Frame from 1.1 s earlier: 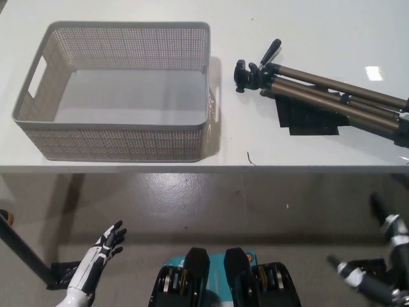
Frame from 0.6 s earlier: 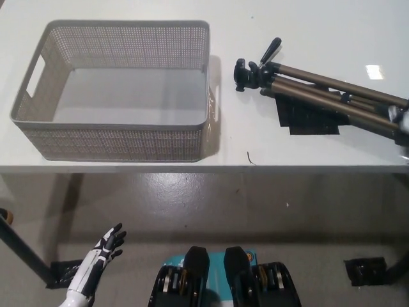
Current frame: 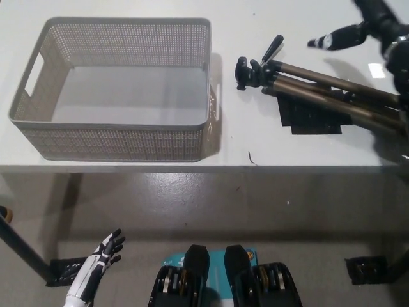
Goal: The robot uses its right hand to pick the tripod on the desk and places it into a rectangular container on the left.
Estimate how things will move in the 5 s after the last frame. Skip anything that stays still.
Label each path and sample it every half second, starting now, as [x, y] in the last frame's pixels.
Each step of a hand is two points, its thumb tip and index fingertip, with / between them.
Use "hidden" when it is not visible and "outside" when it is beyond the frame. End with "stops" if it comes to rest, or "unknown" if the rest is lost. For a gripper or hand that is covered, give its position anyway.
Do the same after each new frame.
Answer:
bronze and black tripod: [341, 102] [345, 102] [353, 106] [352, 106] [331, 54] [272, 0] [195, 21] [142, 52] [180, 58] [179, 57] [157, 81]
left robot hand: [122, 246]/[120, 230] [120, 255]/[119, 238] [120, 256]/[119, 239] [121, 256]/[120, 240] [122, 257]/[121, 240] [123, 258]/[121, 242] [126, 261]/[125, 244] [130, 259]/[130, 243] [134, 256]/[135, 239] [142, 256]/[143, 240] [148, 255]/[149, 239]
right robot hand: [308, 44]/[342, 0] [297, 119]/[298, 65] [317, 116]/[310, 71] [314, 107]/[313, 69] [287, 58]/[280, 17] [225, 4]/[220, 0] [151, 33]/[132, 17] [104, 78]/[68, 41] [151, 80]/[122, 46] [151, 76]/[121, 36] [138, 82]/[100, 18]

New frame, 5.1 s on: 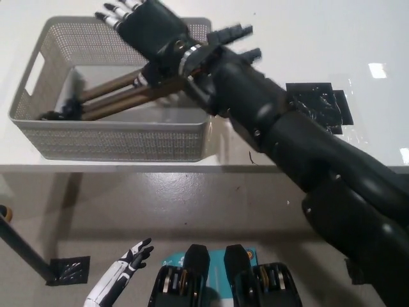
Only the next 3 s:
left robot hand: [149, 255]/[151, 239] [151, 257]/[153, 241] [151, 258]/[153, 242] [150, 256]/[152, 240] [149, 252]/[151, 236] [146, 245]/[147, 229] [140, 242]/[141, 226]
right robot hand: [135, 84]/[96, 15] [186, 28]/[180, 0] [239, 82]/[262, 55] [266, 256]/[297, 180] [280, 290]/[319, 238] [298, 276]/[335, 240] [307, 263]/[344, 226]

